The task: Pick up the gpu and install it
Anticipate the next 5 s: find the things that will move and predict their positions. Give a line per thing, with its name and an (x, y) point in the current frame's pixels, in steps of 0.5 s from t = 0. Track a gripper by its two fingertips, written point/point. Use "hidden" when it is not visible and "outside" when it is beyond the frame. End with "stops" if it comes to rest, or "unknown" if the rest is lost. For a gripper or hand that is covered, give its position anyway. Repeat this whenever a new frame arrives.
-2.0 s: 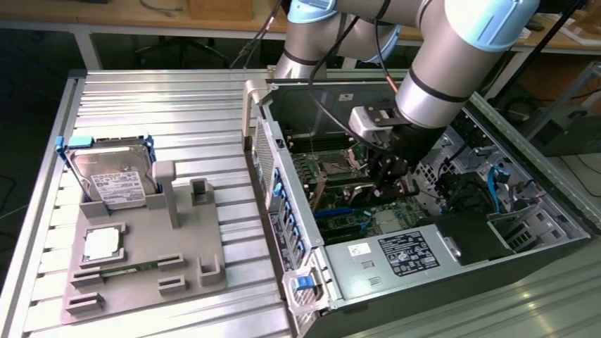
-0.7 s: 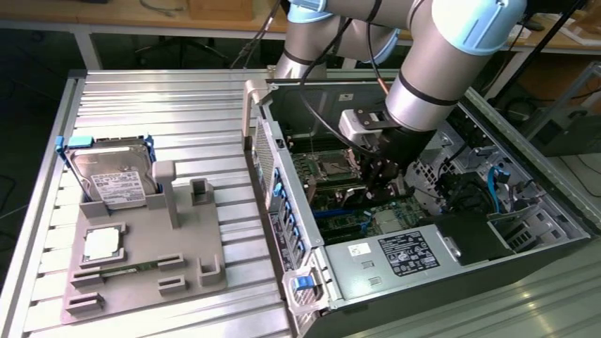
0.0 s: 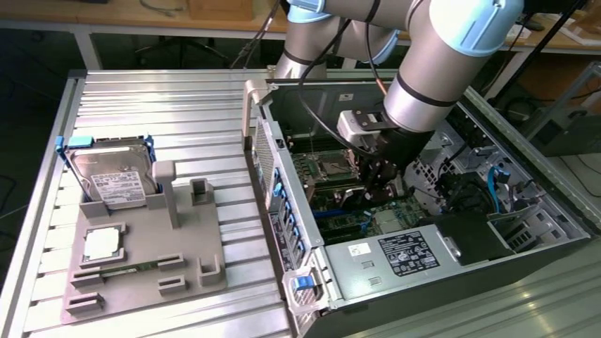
gripper: (359, 192)/(362, 200) (358, 192)/(362, 200) (358, 192)/(362, 200) (357, 192)/(361, 200) (355, 190)/(359, 198) (351, 190)/(354, 198) (349, 189)/(353, 197) stops

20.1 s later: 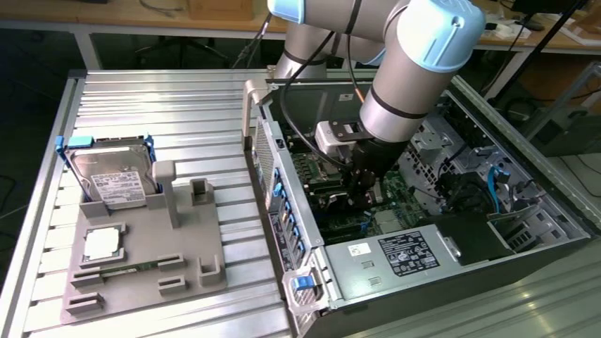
gripper: (341, 197)/(344, 205) (341, 197)/(344, 205) (341, 197)/(345, 205) (341, 198)/(344, 207) (340, 199)/(343, 208) (340, 199)/(343, 208) (339, 194)/(346, 212) (337, 189)/(348, 216) stops

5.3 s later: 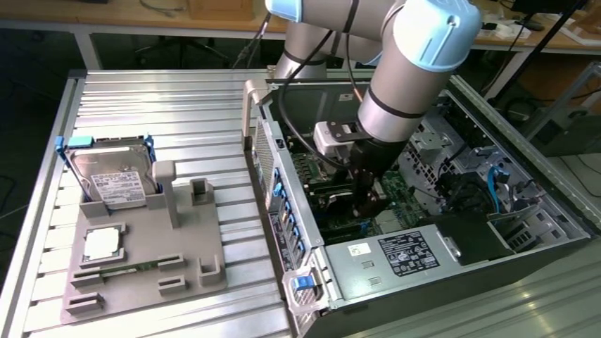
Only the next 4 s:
gripper: (338, 184)/(351, 216) (339, 180)/(353, 212) (341, 175)/(355, 208) (343, 170)/(358, 203) (344, 167)/(359, 200) (345, 170)/(358, 199) (347, 177)/(354, 194) (349, 182)/(352, 189) (350, 185)/(350, 186)

